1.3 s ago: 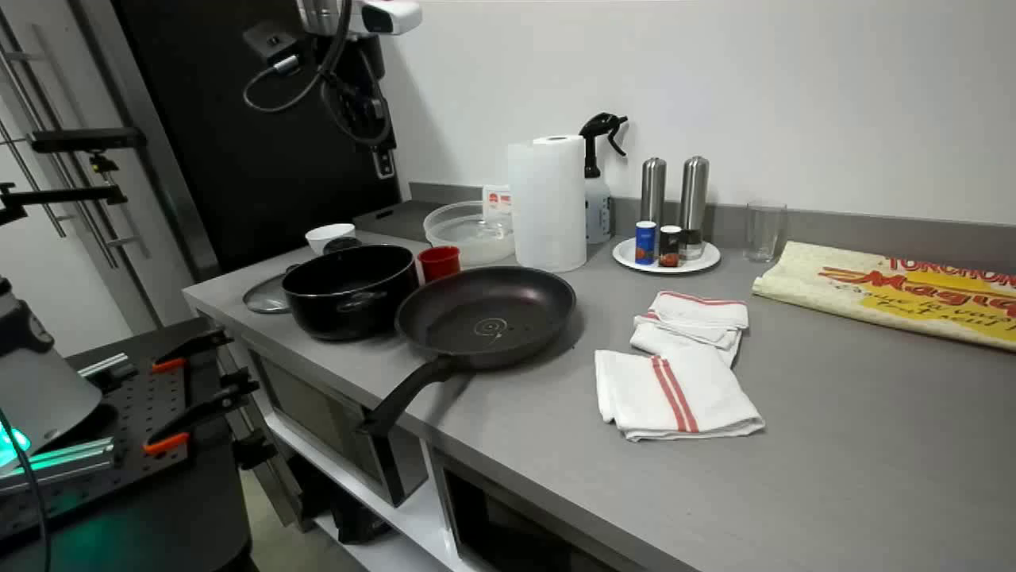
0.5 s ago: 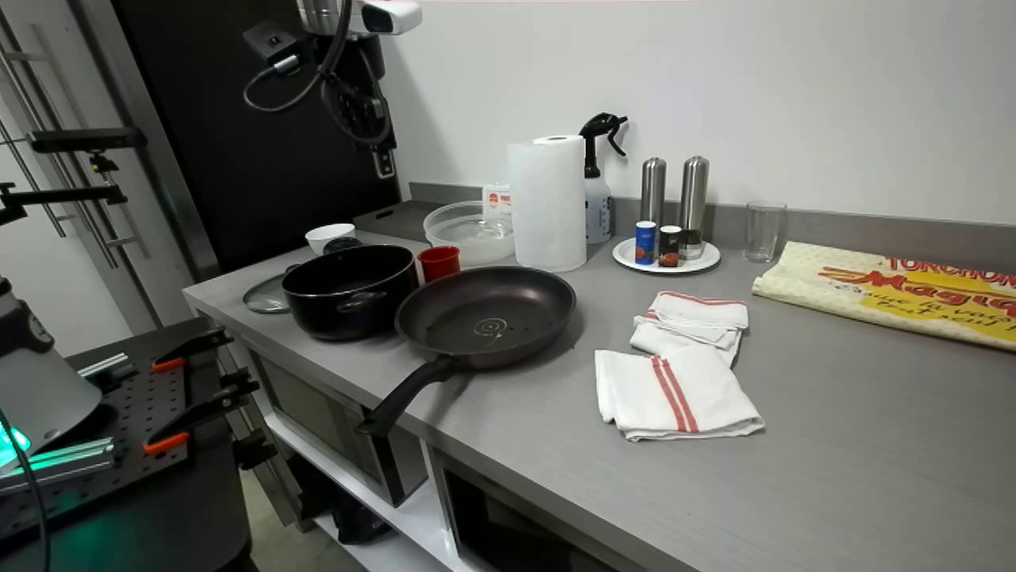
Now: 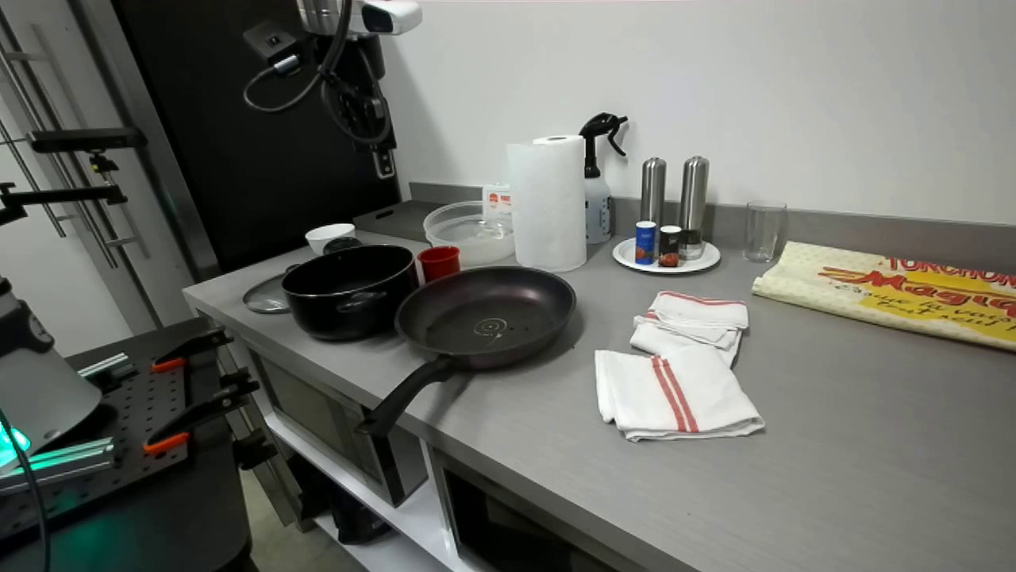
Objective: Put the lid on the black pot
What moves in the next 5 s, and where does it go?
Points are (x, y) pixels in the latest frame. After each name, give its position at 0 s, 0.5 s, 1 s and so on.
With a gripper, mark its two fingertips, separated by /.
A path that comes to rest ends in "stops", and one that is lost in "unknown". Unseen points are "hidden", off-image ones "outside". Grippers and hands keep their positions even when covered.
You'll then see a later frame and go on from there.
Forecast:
gripper: (388, 177)/(367, 155) (388, 181)/(365, 161) (384, 189)/(359, 178) (375, 197)/(348, 196) (377, 205)/(350, 207) (376, 206)/(348, 209) (355, 211)/(322, 214) (332, 227)/(296, 232) (332, 240)/(296, 244) (333, 250)/(296, 254) (328, 258)/(290, 262)

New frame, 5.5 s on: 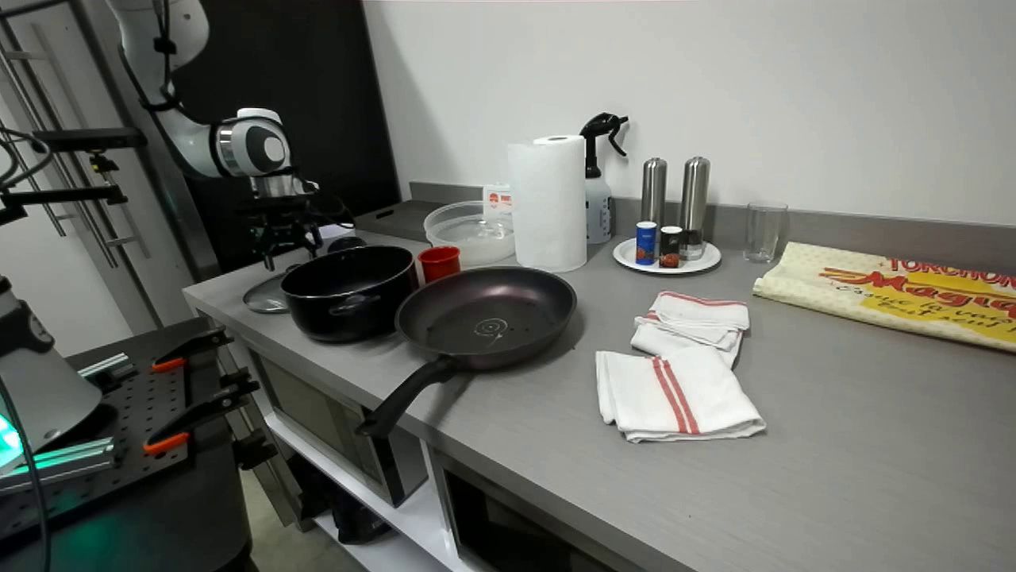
glass pot lid: (299, 289) (299, 289) (299, 289) (296, 287) (284, 279) (276, 264) (284, 250) (292, 235) (299, 228) (310, 229) (320, 235)
gripper: (315, 265)/(277, 269) (315, 273)/(277, 277) (312, 272)/(289, 275) (310, 271)/(290, 273) (296, 266)/(275, 269) (284, 245)/(263, 248) (287, 224)/(265, 228) (300, 215)/(279, 217) (309, 210)/(288, 211) (319, 212)/(300, 211) (331, 220)/(313, 217)

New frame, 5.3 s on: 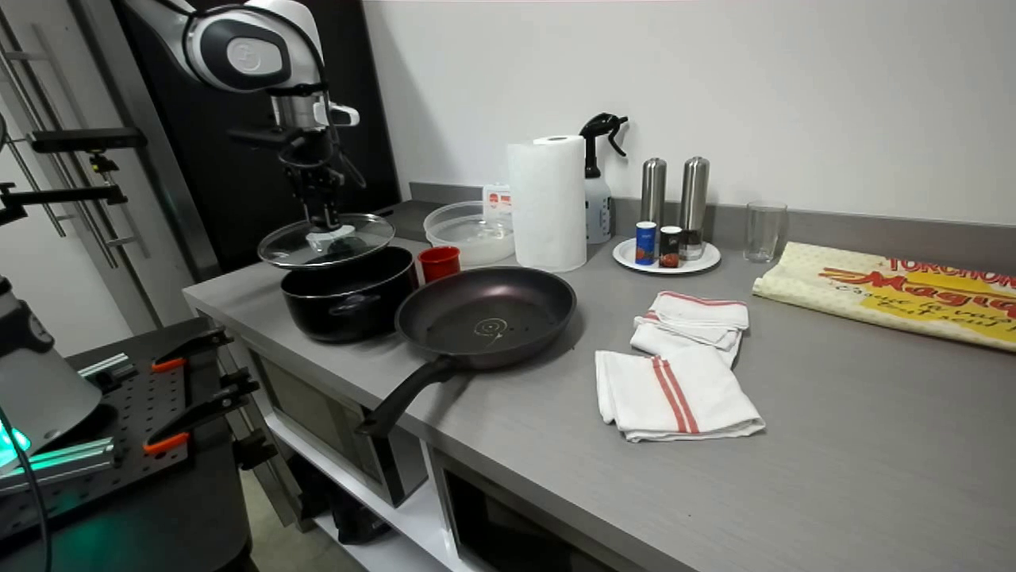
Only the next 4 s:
glass pot lid: (325, 240) (331, 252) (337, 259) (340, 262) stops
gripper: (336, 226)/(318, 222) (341, 237)/(324, 232) (346, 246)/(330, 241) (349, 247)/(333, 243) (350, 250)/(335, 246) (352, 253)/(336, 249) (353, 253)/(337, 249) (362, 245)/(336, 239) (367, 239)/(338, 233)

